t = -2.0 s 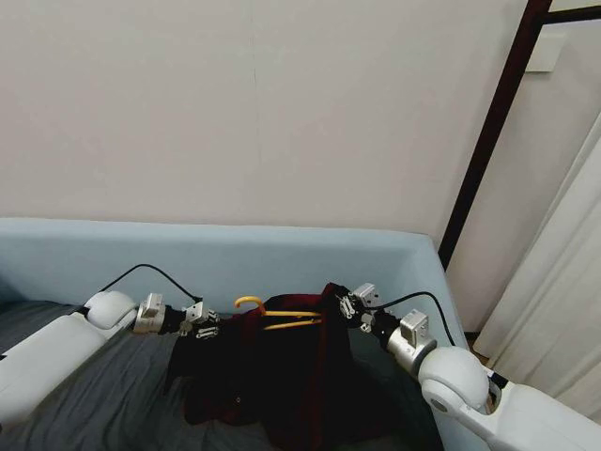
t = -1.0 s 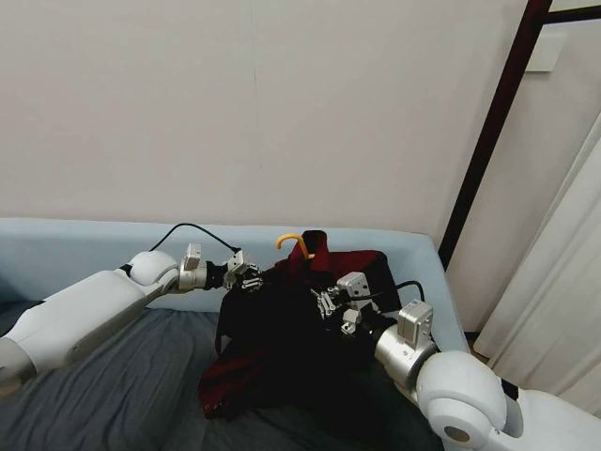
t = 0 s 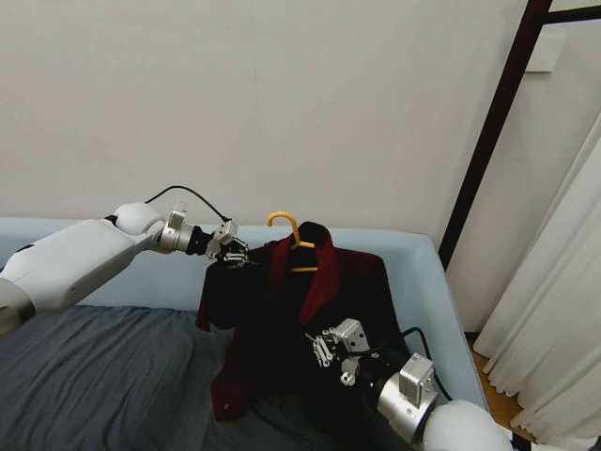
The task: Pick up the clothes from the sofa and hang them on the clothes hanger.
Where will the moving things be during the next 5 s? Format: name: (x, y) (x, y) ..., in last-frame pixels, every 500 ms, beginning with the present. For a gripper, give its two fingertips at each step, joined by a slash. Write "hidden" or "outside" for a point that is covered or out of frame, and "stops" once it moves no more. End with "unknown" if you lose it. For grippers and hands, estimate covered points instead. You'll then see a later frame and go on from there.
dark red shirt: (300, 329) (296, 324) (285, 321) (290, 328) (296, 345) (307, 356) (310, 359) (311, 357) (311, 355) (311, 351) (310, 342)
yellow plastic hanger: (299, 250) (300, 246) (285, 242) (287, 250) (299, 273) (313, 290) (316, 296) (319, 293) (321, 291) (323, 286) (324, 270)
robot's left gripper: (268, 262)/(268, 262) (269, 259)/(269, 259) (258, 256)/(258, 256) (257, 264)/(257, 265) (276, 283)/(276, 284) (285, 294)/(284, 295) (287, 301)/(286, 302) (288, 305)/(288, 305) (285, 299)/(282, 307) (273, 269)/(267, 296) (227, 250)/(226, 285)
robot's right gripper: (301, 323)/(300, 323) (295, 334)/(294, 335) (320, 345)/(301, 365) (375, 288)/(342, 318) (391, 278)/(368, 310) (386, 296)/(367, 328) (377, 306)/(364, 328) (371, 320)/(368, 325) (373, 317)/(371, 320) (372, 312)/(371, 315) (371, 301)/(369, 303)

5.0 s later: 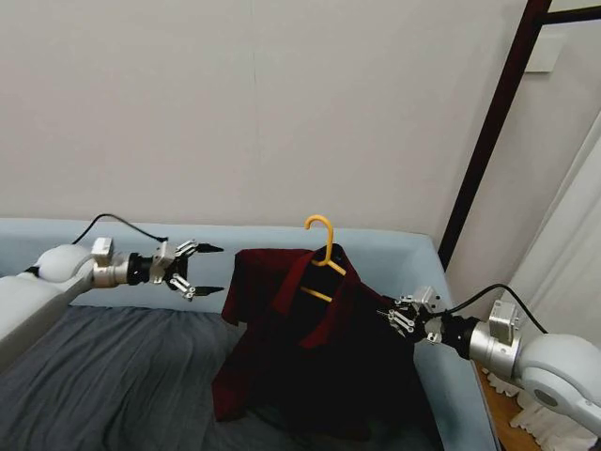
dark red shirt: (310, 342) (302, 338) (342, 330) (388, 295) (436, 280) (483, 272) (520, 280) (538, 259) (556, 235) (552, 225) (534, 204)
yellow plastic hanger: (324, 270) (312, 267) (355, 244) (409, 198) (479, 179) (551, 167) hidden hidden hidden hidden hidden
robot's left gripper: (227, 250)/(226, 285) (188, 262)/(199, 292) (175, 284)/(200, 305) (154, 334)/(188, 343) (146, 378)/(189, 373) (149, 392)/(196, 387) (152, 392)/(199, 386) (166, 385)/(211, 381) (169, 383)/(214, 379) (175, 384)/(219, 379) (174, 380)/(220, 375)
robot's right gripper: (371, 301)/(369, 303) (359, 298)/(357, 301) (394, 289)/(391, 290) (437, 244)/(434, 244) (506, 226)/(502, 226) (578, 199)/(573, 199) outside outside outside outside (599, 168)/(595, 168)

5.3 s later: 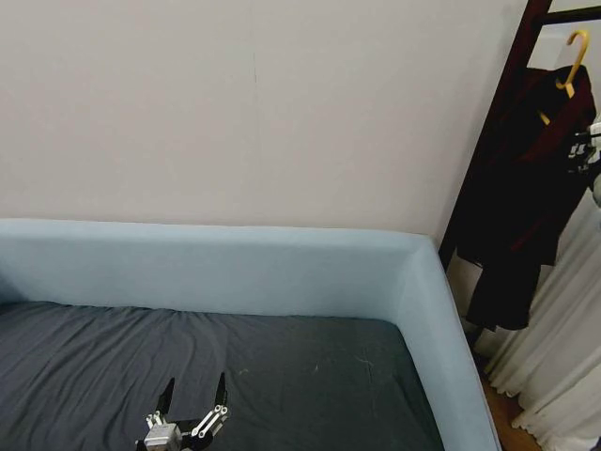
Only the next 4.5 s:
dark red shirt: (524, 183) (521, 160) (510, 160) (508, 160) (506, 160) (504, 162) (500, 169) (501, 166) stops
yellow plastic hanger: (558, 97) (574, 66) (554, 54) (550, 53) (547, 52) (543, 57) (540, 69) stops
robot's left gripper: (174, 381)/(220, 376) (174, 380)/(219, 375) (169, 383)/(215, 377) (170, 383)/(215, 376) (166, 385)/(212, 378) (163, 386)/(209, 379) (164, 388)/(210, 381) (171, 389)/(217, 384) (178, 395)/(224, 391) (185, 398)/(231, 397)
robot's right gripper: (585, 132)/(580, 133) outside/(597, 97) (573, 80)/(569, 81) (579, 92)/(575, 93) (568, 89)/(563, 89) (555, 93)/(551, 93) (563, 86)/(528, 86) (555, 92)/(496, 100) (464, 198)/(421, 203) (481, 286)/(437, 287)

